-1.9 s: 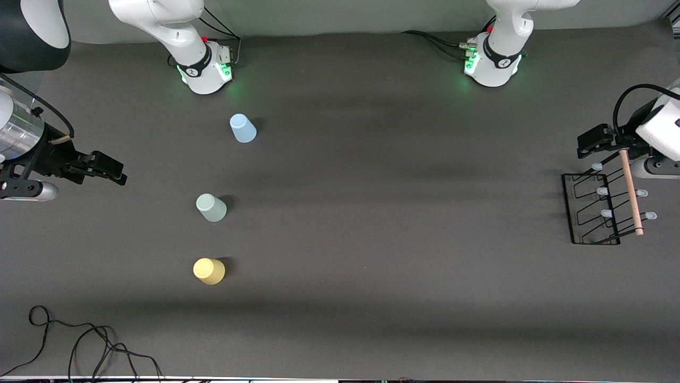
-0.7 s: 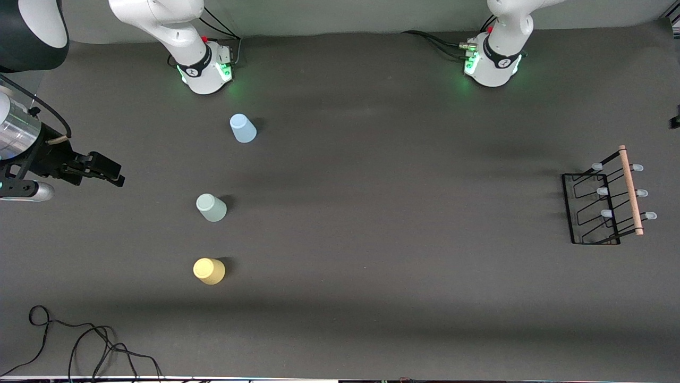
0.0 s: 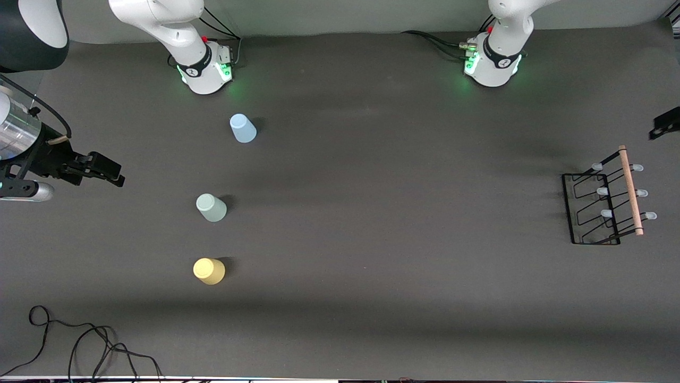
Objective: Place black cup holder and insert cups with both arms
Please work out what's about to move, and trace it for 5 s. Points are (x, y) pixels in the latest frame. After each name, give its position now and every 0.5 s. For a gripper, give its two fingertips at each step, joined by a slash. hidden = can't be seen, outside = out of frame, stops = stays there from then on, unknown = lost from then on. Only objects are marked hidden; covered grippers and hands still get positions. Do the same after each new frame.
black wire cup holder with wooden handle: (606, 202) (606, 202) (605, 202) (600, 201) (612, 199) (610, 204) (472, 203) (389, 198) (337, 199) stops
pale green cup: (211, 207) (211, 207) (211, 207) (211, 207) (211, 207) (211, 207) (210, 207) (196, 203) (173, 195) (193, 187) (231, 181)
robot's left gripper: (653, 136)/outside (621, 163)/(657, 169) (613, 174)/(642, 180) (618, 180)/(625, 181) (645, 175)/(651, 176) (620, 181)/(627, 180) (475, 180)/(482, 179) (365, 164)/(371, 163) (331, 167)/(336, 167) (329, 179)/(335, 179) (324, 183)/(346, 182)
robot's right gripper: (82, 182)/(121, 183) (84, 182)/(123, 184) (92, 187)/(130, 188) (111, 196)/(147, 197) (145, 202)/(176, 204) (173, 206)/(200, 206) (197, 207)/(223, 205) (200, 207)/(219, 205) (153, 191)/(176, 189) (160, 190)/(182, 188) (207, 181)/(229, 182)

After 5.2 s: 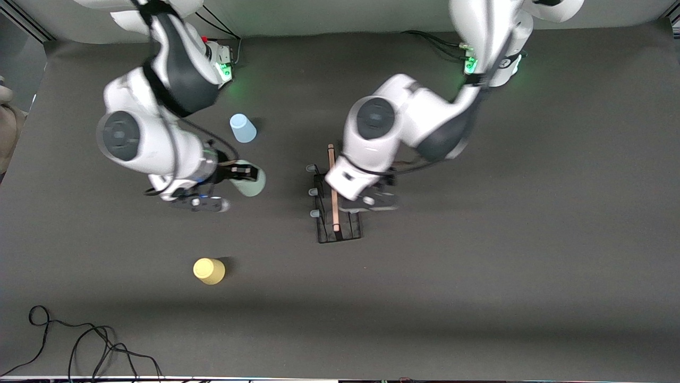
pale green cup: (248, 179) (294, 172) (316, 169) (314, 171) stops
yellow cup: (209, 270) (209, 270) (209, 270) (209, 270) (209, 270) (209, 270) (209, 270) (212, 270) (253, 247) (282, 229) (307, 212)
robot's left gripper: (344, 190)/(377, 188) (443, 197)/(480, 197) (549, 180)/(589, 183) (591, 156)/(635, 159) (571, 156)/(616, 157) (563, 157)/(608, 159) (571, 154)/(617, 156) (577, 152)/(622, 155) stops
robot's right gripper: (233, 176)/(255, 177) (290, 163)/(312, 166) (301, 158)/(322, 161) (290, 160)/(320, 165) (219, 209)/(251, 210) (161, 260)/(192, 260) (188, 270)/(216, 271) (199, 270)/(219, 271) (234, 249)/(256, 248) (290, 209)/(313, 210) (297, 205)/(320, 207)

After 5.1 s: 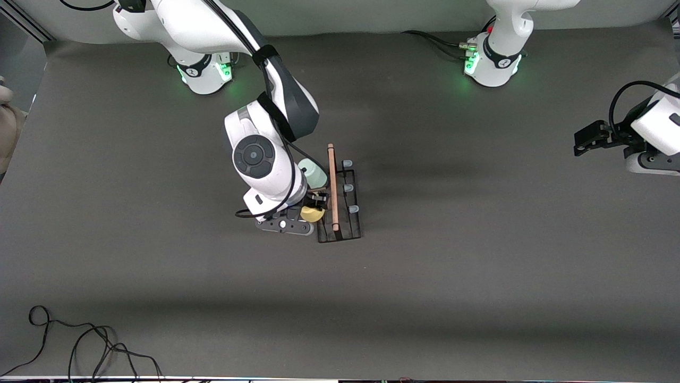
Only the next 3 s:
robot's right gripper: (297, 205)/(319, 207) (291, 209)/(320, 213) (243, 215)/(275, 222) (155, 200)/(189, 207) (102, 186)/(137, 191) (92, 169)/(129, 172) (100, 156)/(137, 158)

